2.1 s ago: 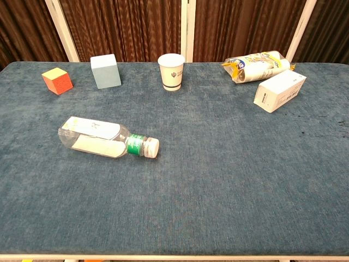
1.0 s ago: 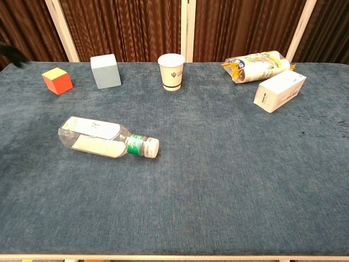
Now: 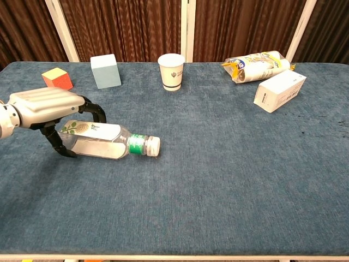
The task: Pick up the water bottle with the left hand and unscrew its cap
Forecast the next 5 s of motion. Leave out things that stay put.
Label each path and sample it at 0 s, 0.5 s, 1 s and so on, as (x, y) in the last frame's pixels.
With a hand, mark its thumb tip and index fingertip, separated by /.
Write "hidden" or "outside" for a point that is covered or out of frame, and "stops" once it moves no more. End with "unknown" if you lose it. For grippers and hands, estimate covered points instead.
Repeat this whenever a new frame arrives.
clear plastic water bottle: (104, 141) (104, 132) (112, 105) (123, 110) (130, 107) (132, 106) (131, 108) (132, 111) (131, 110) (131, 109) (131, 113)
white bottle cap: (155, 147) (155, 128) (162, 80) (173, 85) (181, 80) (181, 78) (177, 79) (180, 82) (177, 81) (176, 81) (179, 86)
left robot hand: (77, 156)/(104, 126) (82, 148)/(101, 118) (90, 129)/(103, 93) (100, 133)/(113, 96) (107, 132)/(120, 94) (110, 131)/(122, 93) (110, 134)/(122, 96) (111, 136)/(123, 98) stops
right robot hand: outside outside outside (250, 93)/(212, 53) (215, 102)/(184, 68) (210, 108)/(178, 70) (205, 110)/(170, 71) (201, 111)/(163, 73) (203, 108)/(169, 70) (208, 110)/(175, 73) (203, 113)/(167, 76)

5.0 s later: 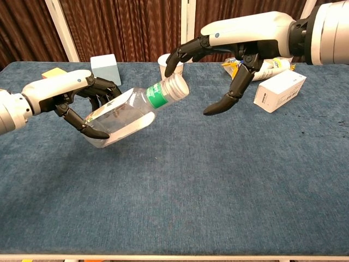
clear plastic water bottle: (131, 113) (132, 111) (132, 111) (132, 111) (132, 112) (133, 112) (132, 110) (132, 111) (133, 109) (134, 104) (135, 101)
white bottle cap: (179, 86) (180, 83) (179, 83) (180, 83) (181, 83) (182, 84) (182, 82) (183, 84) (185, 81) (184, 70) (184, 65)
left robot hand: (110, 137)/(122, 99) (110, 136)/(123, 97) (111, 136)/(123, 98) (110, 136)/(123, 98) (110, 136)/(123, 97) (110, 136)/(123, 98) (110, 135)/(123, 97) (110, 135)/(123, 97) (110, 134)/(123, 96) (113, 131)/(126, 92) (113, 130)/(126, 91)
right robot hand: (203, 113)/(167, 76) (207, 103)/(174, 67) (206, 108)/(170, 71) (205, 106)/(169, 68) (209, 111)/(175, 75) (208, 110)/(173, 73) (210, 107)/(176, 71) (210, 110)/(176, 73) (209, 107)/(174, 69) (200, 90)/(171, 54) (189, 74)/(172, 54)

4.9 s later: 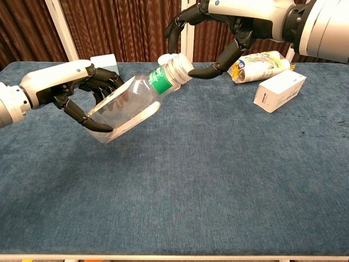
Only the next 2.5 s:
clear plastic water bottle: (135, 101) (134, 101) (131, 103) (120, 115) (111, 130) (113, 131)
white bottle cap: (184, 65) (184, 64) (188, 57) (215, 59) (233, 107) (220, 138)
left robot hand: (113, 129)/(126, 91) (112, 131)/(125, 91) (110, 132)/(122, 93) (98, 134)/(114, 98) (86, 134)/(107, 102) (72, 120)/(92, 82)
right robot hand: (188, 73)/(171, 53) (191, 76)/(174, 55) (195, 68)/(180, 49) (222, 69)/(207, 50) (240, 114)/(225, 100) (226, 144)/(213, 131)

